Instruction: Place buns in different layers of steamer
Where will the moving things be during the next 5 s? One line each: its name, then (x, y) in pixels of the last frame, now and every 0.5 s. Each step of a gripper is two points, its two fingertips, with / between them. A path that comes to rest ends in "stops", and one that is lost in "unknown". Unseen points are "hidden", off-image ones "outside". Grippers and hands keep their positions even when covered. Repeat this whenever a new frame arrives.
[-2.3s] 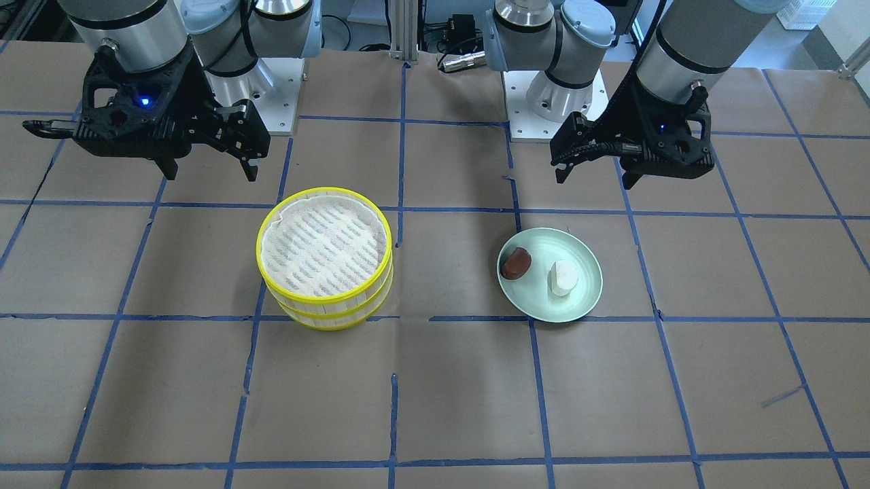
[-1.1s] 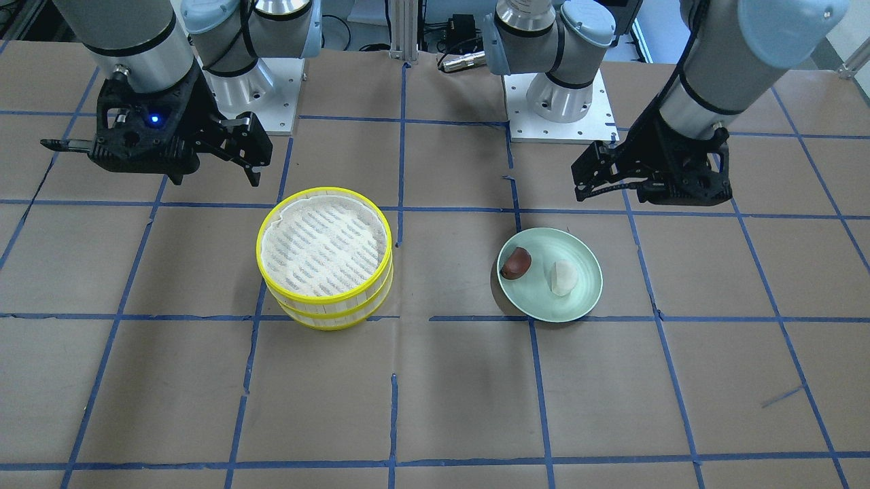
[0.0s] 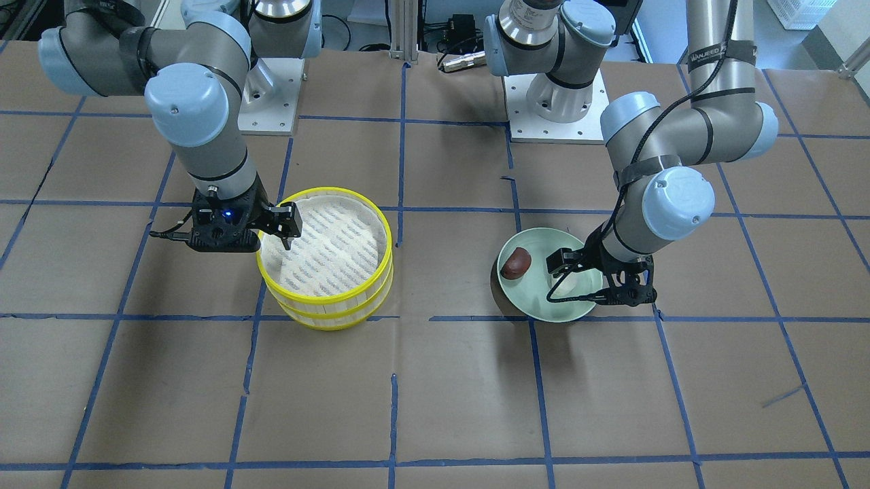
yellow-rimmed steamer layer with cloth liner: (325, 251) (326, 251) (315, 250) (272, 246) (229, 243) (196, 239) stops
robot's left gripper: (602, 267)/(557, 269) (594, 275)/(552, 278) (581, 280)/(548, 283) (554, 285)/(553, 285) (574, 289)/(574, 289) (571, 281)/(547, 283) (576, 277)/(532, 281) (568, 281)/(536, 284) (559, 284)/(553, 285) (488, 270)/(485, 270) (385, 248)/(381, 249)
robot's right gripper: (287, 244)/(238, 244) (283, 247)/(246, 246) (266, 248)/(261, 248) (256, 250)/(251, 249) (185, 241)/(180, 240) (127, 233)/(122, 233) stops

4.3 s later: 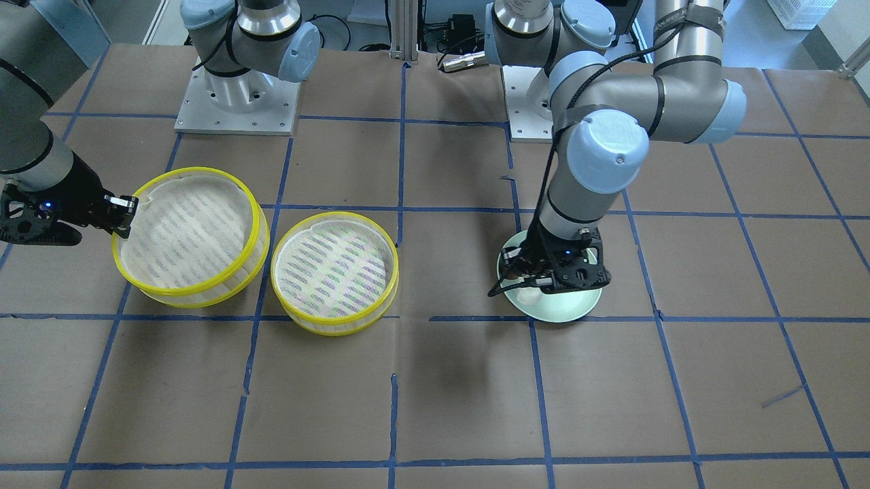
yellow-rimmed steamer layer with cloth liner: (190, 238) (191, 238) (192, 238) (193, 237) (194, 236) (235, 239) (286, 246) (332, 253) stops
robot's left gripper: (533, 278)/(529, 279) (426, 253)/(423, 253) (359, 251)/(355, 252) (376, 248)/(334, 255) (381, 244)/(330, 252) (462, 279)/(408, 280) (549, 274)/(500, 274) (551, 257)/(507, 259) (547, 254)/(504, 257) (545, 255)/(505, 258) (528, 259)/(520, 260)
robot's right gripper: (127, 232)/(122, 232) (128, 233)/(122, 232) (128, 233)/(123, 232) (129, 232)/(124, 232) (131, 232)/(126, 232) (165, 237)/(160, 237) (240, 249)/(235, 249) (269, 252)/(264, 252) stops

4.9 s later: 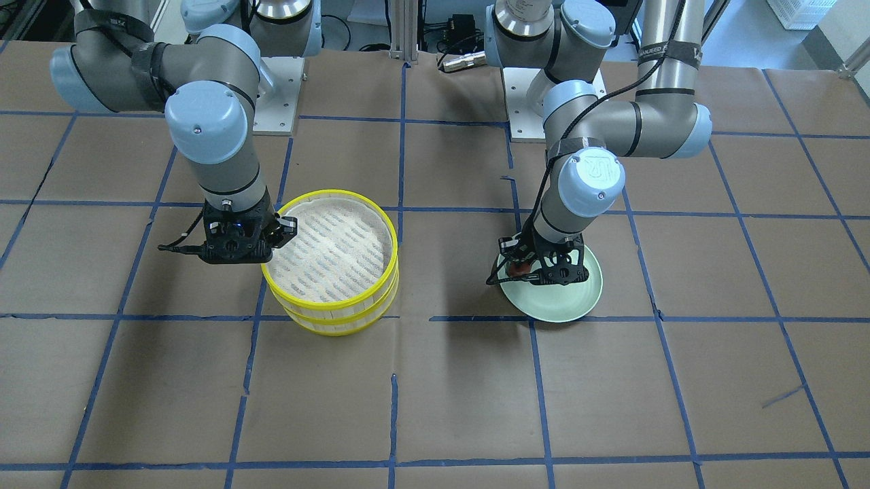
dark brown bun: (518, 266) (520, 268) (523, 270) (514, 270) (484, 265) (442, 256) (400, 247) (366, 251) stops
robot's left gripper: (532, 258)/(516, 259) (528, 264)/(526, 264) (533, 262)/(530, 263) (517, 260)/(514, 260) (505, 259)/(503, 259) (483, 257)/(480, 258) (404, 236)/(401, 236) (355, 233)/(345, 235) (372, 229)/(322, 239) (485, 258)/(426, 256) (621, 204)/(560, 205)
robot's right gripper: (267, 254)/(262, 254) (269, 252)/(264, 252) (267, 248)/(262, 248) (264, 242)/(259, 243) (264, 242)/(242, 242) (254, 225)/(192, 224) (221, 178)/(150, 176) (221, 169)/(149, 167) (221, 168)/(149, 166) (224, 169)/(154, 164) (236, 175)/(166, 169)

